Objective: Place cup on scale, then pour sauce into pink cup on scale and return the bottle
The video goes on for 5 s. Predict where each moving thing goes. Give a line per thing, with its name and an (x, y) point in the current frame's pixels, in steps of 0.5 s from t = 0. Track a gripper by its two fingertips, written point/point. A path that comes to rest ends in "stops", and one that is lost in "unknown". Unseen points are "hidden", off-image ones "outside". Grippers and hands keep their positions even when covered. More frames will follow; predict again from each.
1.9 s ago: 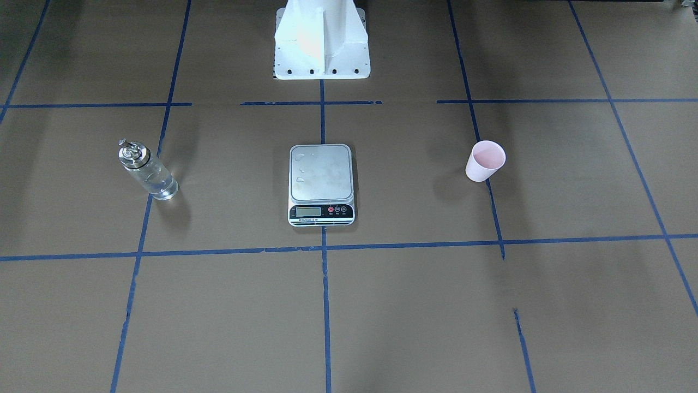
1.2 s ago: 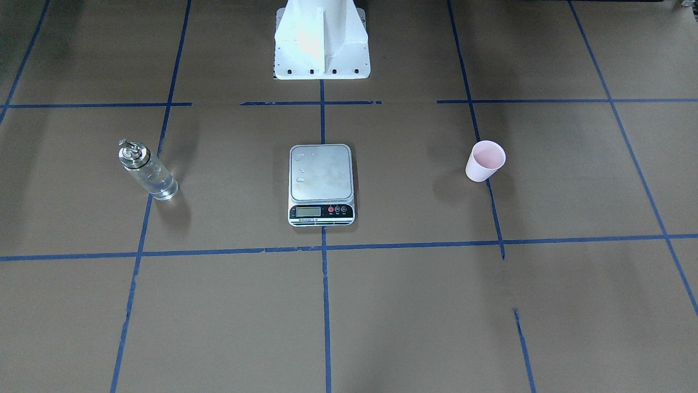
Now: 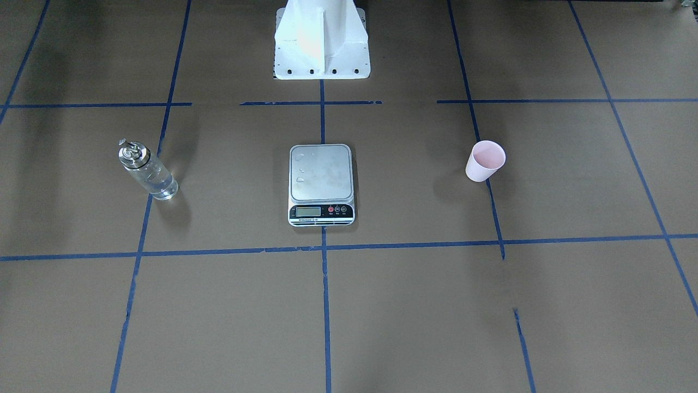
pink cup: (485, 160) (485, 160) (485, 160) (485, 160) (480, 158) (473, 154) (466, 150) (399, 144) (347, 145) (331, 152) (321, 157)
robot's left gripper: outside (686, 185)/(638, 159) (592, 177)/(552, 164) (537, 169)/(513, 166) (520, 164)/(502, 162) (506, 159)/(491, 157) (494, 154)/(493, 154) (422, 140)/(421, 140) (339, 143)/(338, 143) (335, 151)/(334, 151) (337, 156)/(334, 156)

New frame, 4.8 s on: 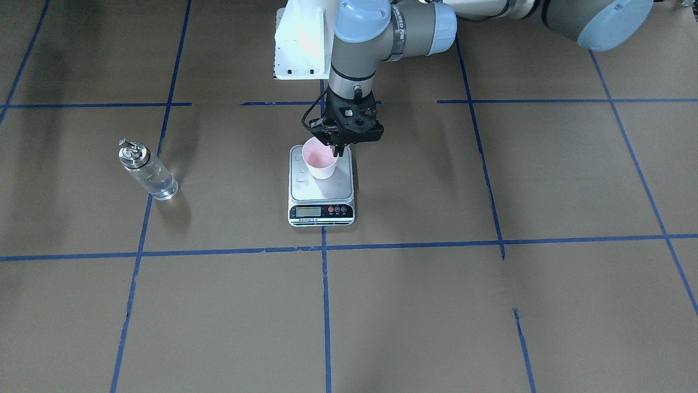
robot's left gripper: (337, 154)/(335, 155) (345, 154)/(325, 155) (398, 153)/(355, 147) (553, 166)/(501, 154) outside/(679, 166) outside outside outside stops
robot's right gripper: outside outside outside outside (75, 117)/(28, 127) (133, 103)/(87, 110) (165, 111)/(121, 113) (173, 138)/(132, 140) (175, 157)/(136, 160) (172, 163)/(132, 166) (169, 166)/(128, 168)

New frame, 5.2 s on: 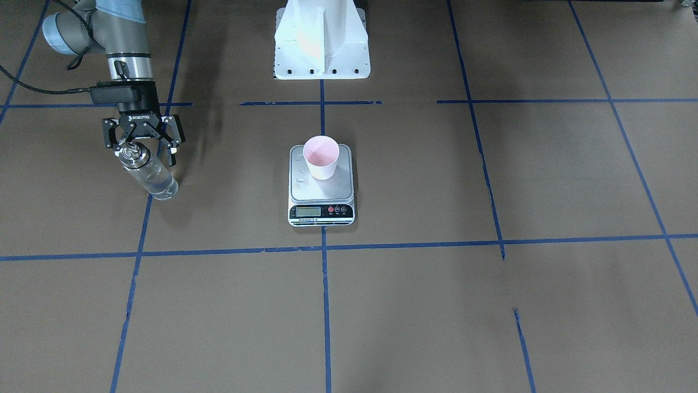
clear bottle with metal spout: (149, 171) (149, 171) (149, 171) (151, 171) (153, 171) (156, 170) (179, 173) (204, 170) (229, 166) (236, 168) (243, 169)
robot's right gripper: (171, 166)/(130, 169) (170, 169)/(128, 171) (166, 172)/(123, 174) (160, 177)/(129, 178) (162, 176)/(131, 178) (172, 176)/(139, 178) (198, 179)/(163, 183) (225, 187)/(189, 187) (245, 174)/(217, 169) (249, 172)/(230, 162) (259, 178)/(246, 167)

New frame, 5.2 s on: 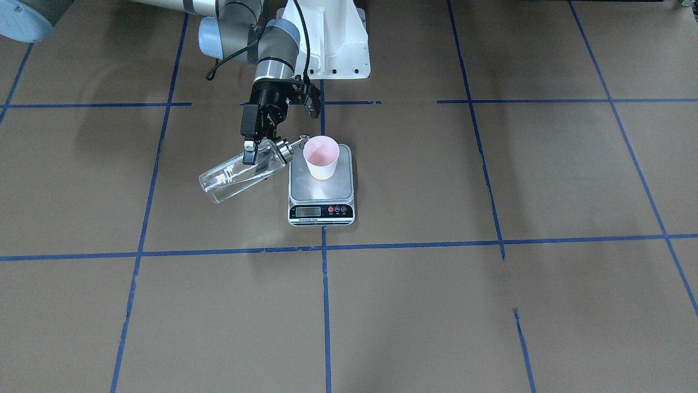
clear bottle with metal spout: (246, 170) (246, 169) (246, 167) (245, 166) (245, 165) (245, 165) (245, 165) (246, 162) (258, 154) (272, 145) (261, 130)
robot's right gripper: (260, 179)/(249, 167) (257, 181)/(250, 167) (255, 178)/(252, 163) (254, 177)/(253, 161) (254, 177)/(253, 161) (254, 176)/(253, 160) (254, 176)/(253, 160) (255, 175)/(253, 158) (269, 168)/(255, 154) (290, 154)/(263, 149) (279, 133)/(245, 136)

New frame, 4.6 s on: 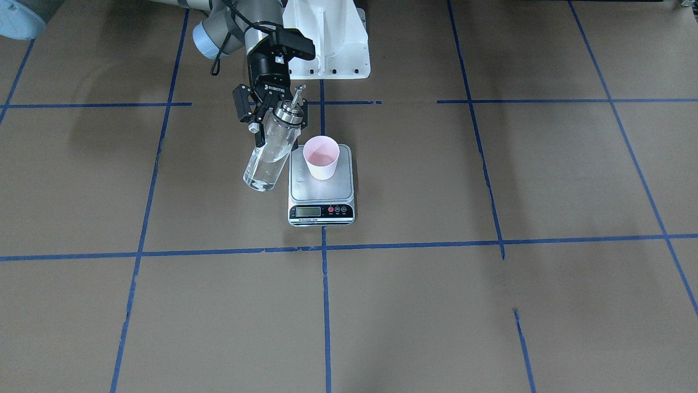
clear bottle with metal spout: (274, 144) (260, 128) (221, 145) (179, 166) (160, 169) (155, 170) stops
robot's right gripper: (291, 151)/(262, 148) (278, 132)/(245, 136) (245, 147)/(213, 152) (195, 172)/(163, 175) (173, 176)/(143, 177) (168, 175)/(138, 176) (168, 176)/(138, 177) (167, 176)/(137, 177) (170, 175)/(137, 176) (176, 171)/(134, 173) (179, 161)/(138, 164)

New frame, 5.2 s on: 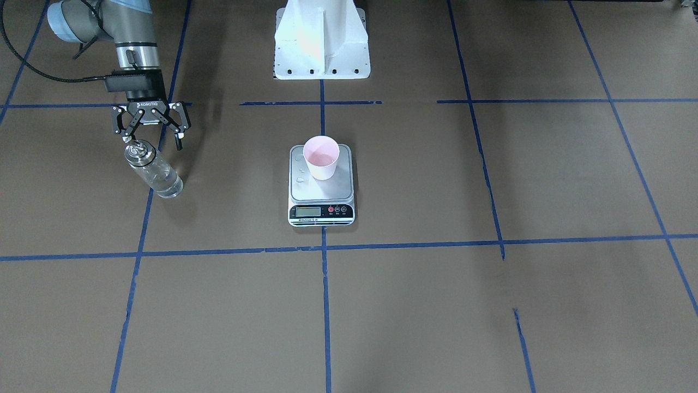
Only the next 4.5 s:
robot's right gripper: (178, 151)/(137, 154) (163, 131)/(122, 135) (115, 145)/(69, 150) (6, 152)/outside outside outside outside outside outside outside

